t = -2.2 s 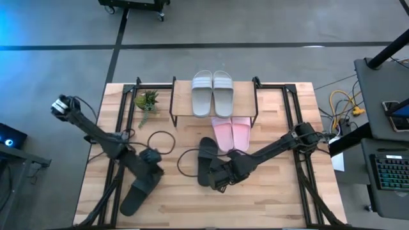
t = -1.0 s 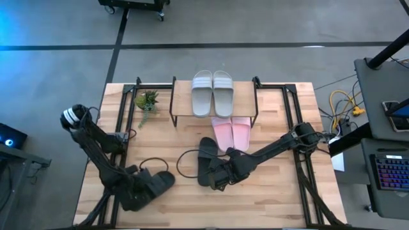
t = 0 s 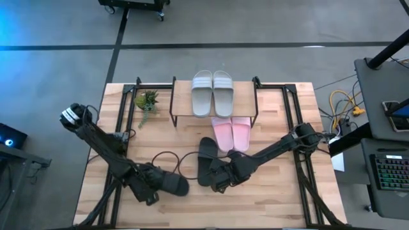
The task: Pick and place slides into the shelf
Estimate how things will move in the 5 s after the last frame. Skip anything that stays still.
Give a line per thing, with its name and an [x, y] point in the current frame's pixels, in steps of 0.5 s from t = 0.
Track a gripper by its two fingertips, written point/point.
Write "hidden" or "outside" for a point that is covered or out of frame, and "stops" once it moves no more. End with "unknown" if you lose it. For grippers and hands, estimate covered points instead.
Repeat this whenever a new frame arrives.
black slide sandal: [162, 180] [169, 185] [172, 185] [173, 185] [173, 185] [171, 186] [176, 180] [181, 179] stops
robot's left gripper: [160, 188]/[161, 190] [175, 189]/[176, 191] [171, 194]/[172, 196] [153, 174]/[154, 176] [155, 175]/[155, 177] [159, 181]/[160, 183] [166, 182]/[166, 184] [171, 176]/[172, 178] [170, 185]/[170, 187] [167, 195]/[167, 197] [167, 197]/[168, 199]
robot's right gripper: [221, 170]/[221, 170] [220, 171]/[221, 170] [221, 174]/[222, 174] [209, 185]/[209, 185] [193, 196]/[193, 195] [184, 190]/[185, 190] [187, 174]/[187, 174] [205, 172]/[205, 172] [218, 186]/[218, 186] [213, 194]/[213, 193] [210, 187]/[210, 186]

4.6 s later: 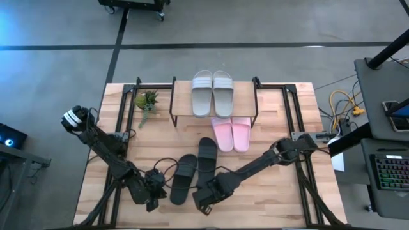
black slide sandal: [183, 179] [183, 179] [183, 179] [184, 177] [187, 169] [188, 152] stops
black slide sandal: [207, 162] [206, 158] [206, 154] [205, 151] stops
robot's left gripper: [166, 196]/[166, 198] [168, 198]/[168, 200] [168, 203]/[168, 205] [170, 208]/[170, 210] [184, 197]/[184, 199] [189, 178]/[190, 180] [180, 183]/[181, 185] [165, 177]/[166, 179] [156, 155]/[158, 156] [149, 150]/[150, 151] [149, 151]/[150, 152]
robot's right gripper: [210, 196]/[210, 196] [209, 184]/[209, 184] [209, 180]/[209, 180] [209, 187]/[209, 187] [216, 192]/[217, 192] [218, 194]/[218, 194] [217, 189]/[217, 189] [213, 178]/[213, 178] [206, 180]/[206, 180] [193, 180]/[193, 180] [194, 178]/[195, 178]

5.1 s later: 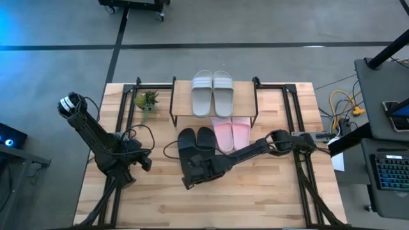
black slide sandal: [188, 152] [185, 138] [184, 126] [184, 126] [184, 126] [184, 126] [184, 126] [184, 121] [184, 110] stops
black slide sandal: [206, 150] [205, 147] [204, 139] [204, 138] [203, 135] [202, 118] stops
robot's right gripper: [195, 176]/[195, 176] [189, 160]/[189, 160] [189, 147]/[189, 147] [195, 164]/[195, 164] [209, 160]/[209, 160] [200, 142]/[200, 142] [192, 160]/[193, 159] [188, 145]/[188, 145] [186, 131]/[186, 131] [192, 147]/[193, 147] [202, 138]/[202, 138]

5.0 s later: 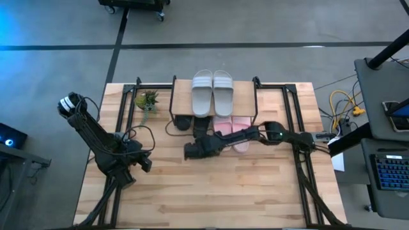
black slide sandal: [202, 116] [201, 110] stops
pink slide sandal: [222, 130] [222, 130] [222, 130] [222, 129] [222, 129] [221, 120] [220, 111] stops
pink slide sandal: [241, 130] [241, 130] [241, 130] [241, 130] [241, 130] [241, 130] [241, 130] [241, 130] [241, 128] [240, 121] [239, 117]
robot's right gripper: [202, 138]/[202, 138] [200, 136]/[200, 136] [222, 158]/[222, 158] [227, 156]/[227, 156] [227, 151]/[227, 151] [224, 142]/[225, 142] [221, 130]/[221, 130] [221, 144]/[221, 144] [241, 156]/[241, 156] [239, 142]/[239, 142] [238, 131]/[238, 131]

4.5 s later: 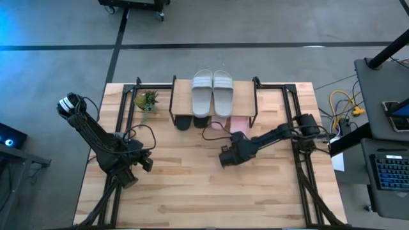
pink slide sandal: [240, 121] [239, 117] [239, 113] stops
robot's left gripper: [149, 152]/[151, 153] [150, 153]/[151, 153] [150, 153]/[151, 154] [158, 155]/[160, 156] [170, 147]/[170, 149] [163, 147]/[162, 150] [168, 136]/[168, 138] [162, 130]/[162, 131] [154, 118]/[154, 119] [154, 116]/[155, 118] [159, 129]/[159, 131]
robot's right gripper: [239, 142]/[239, 142] [238, 131]/[238, 131] [233, 140]/[234, 140] [214, 161]/[215, 161] [239, 120]/[239, 120] [228, 140]/[228, 140] [214, 134]/[214, 134] [241, 134]/[241, 134] [258, 139]/[258, 139] stops

